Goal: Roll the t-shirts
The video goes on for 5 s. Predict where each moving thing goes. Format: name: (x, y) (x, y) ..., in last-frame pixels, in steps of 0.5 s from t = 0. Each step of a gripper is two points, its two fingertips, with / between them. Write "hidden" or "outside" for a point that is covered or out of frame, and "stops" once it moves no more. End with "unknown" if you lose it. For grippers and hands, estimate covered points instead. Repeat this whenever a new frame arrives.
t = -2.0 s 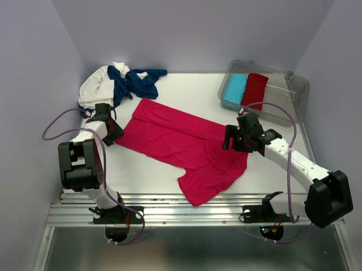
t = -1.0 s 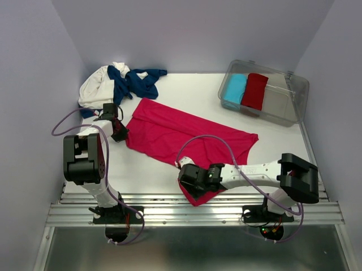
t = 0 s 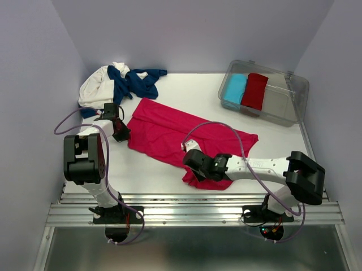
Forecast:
robot's left gripper: (128, 138)/(128, 138) (130, 137)/(130, 137) (130, 137)/(130, 137) (131, 137)/(131, 137) (130, 136)/(130, 136) (130, 130)/(130, 130) (130, 128)/(130, 128) (129, 121)/(129, 121) (125, 132)/(125, 132) (117, 131)/(117, 131) (120, 129)/(120, 129)
robot's right gripper: (198, 171)/(198, 171) (197, 169)/(205, 164) (193, 183)/(198, 177) (194, 185)/(199, 179) (198, 176)/(198, 176) (203, 169)/(203, 169) (214, 160)/(214, 160) (222, 150)/(222, 150) (223, 150)/(223, 150) (227, 149)/(227, 149) (228, 148)/(228, 148)

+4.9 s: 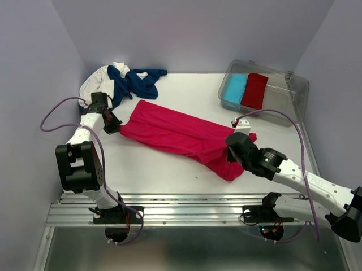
robot's left gripper: (119, 130)/(119, 130) (122, 120)/(122, 120) (125, 119)/(125, 119) (124, 113)/(134, 107) (126, 114)/(138, 108) (130, 123)/(141, 118) stops
robot's right gripper: (228, 149)/(228, 149) (231, 140)/(231, 140) (232, 134)/(232, 134) (235, 130)/(235, 130) (227, 133)/(237, 133) (218, 141)/(225, 143) (221, 140)/(224, 141) (220, 134)/(221, 135) (218, 132)/(221, 133) (216, 124)/(216, 124) (213, 118)/(219, 121)

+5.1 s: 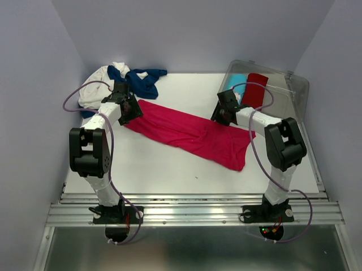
pink t-shirt: (192, 135) (192, 135) (189, 137) (184, 141) (184, 141) (184, 141) (184, 141) (180, 141) (166, 138) (164, 138) (163, 137)
robot's left gripper: (130, 122)/(141, 117) (141, 120)/(152, 117) (146, 119)/(156, 116) (138, 135)/(149, 133) (137, 115)/(149, 112) (146, 113)/(158, 111) (148, 126)/(158, 125) (138, 141)/(148, 139) (137, 152)/(149, 149) (143, 135)/(155, 133) (184, 110)/(194, 110)
robot's right gripper: (214, 119)/(220, 122) (227, 135)/(232, 137) (231, 149)/(237, 151) (232, 148)/(240, 150) (230, 131)/(247, 135) (231, 139)/(248, 143) (230, 145)/(247, 149) (230, 143)/(237, 144) (201, 114)/(210, 114) (198, 104)/(214, 104) (221, 122)/(239, 125)

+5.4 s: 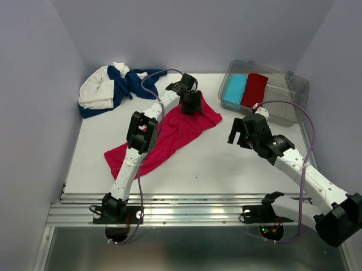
pink t-shirt: (162, 136) (159, 132) (157, 129) (156, 129) (155, 129) (155, 129) (155, 129) (157, 129) (160, 129) (173, 130) (184, 131)
robot's left gripper: (192, 114)/(202, 113) (185, 101)/(193, 98) (175, 90)/(184, 87) (154, 62)/(167, 60) (118, 101)/(132, 98) (105, 101)/(119, 96) (109, 103)/(123, 99) (112, 106)/(126, 101) (114, 108)/(127, 104) (124, 122)/(136, 118) (149, 148)/(159, 144)
robot's right gripper: (231, 136)/(249, 140) (232, 137)/(251, 142) (225, 133)/(243, 137) (200, 140)/(217, 140) (158, 154)/(173, 147) (147, 156)/(160, 149) (162, 147)/(175, 143) (167, 144)/(182, 139) (150, 149)/(164, 144) (171, 146)/(184, 144) (191, 150)/(205, 148)

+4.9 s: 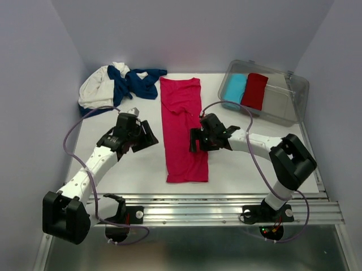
robot's left gripper: (147, 146)/(157, 142) (160, 172)/(168, 168) (166, 178)/(172, 175) (164, 180)/(169, 177) (170, 181)/(170, 181) (172, 182)/(172, 182) (172, 173)/(172, 173) (172, 171)/(172, 171) (169, 164)/(169, 164) (168, 155)/(170, 153) (163, 149)/(165, 148)
robot's right gripper: (190, 150)/(205, 148) (203, 166)/(216, 167) (203, 174)/(210, 177) (203, 177)/(209, 179) (207, 180)/(207, 180) (209, 181)/(209, 181) (209, 168)/(209, 168) (208, 160)/(208, 160) (207, 154)/(207, 154) (201, 147)/(212, 148) (203, 149)/(205, 149)

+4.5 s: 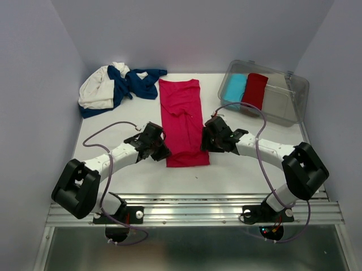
robot's left gripper: (168, 155)/(170, 153) (163, 149)/(166, 148) (176, 158)/(176, 158) (176, 146)/(176, 146) (173, 139)/(173, 139) (171, 162)/(171, 162) (172, 165)/(172, 165) (172, 164)/(172, 164) (172, 157)/(172, 157) stops
robot's right gripper: (201, 147)/(212, 148) (203, 149)/(205, 149) (200, 158)/(200, 158) (200, 151)/(200, 151) (197, 146)/(199, 146) (191, 150)/(199, 149) (194, 153)/(194, 153) (193, 148)/(195, 148) (194, 143)/(197, 143) (198, 147)/(200, 147) (202, 152)/(204, 152)

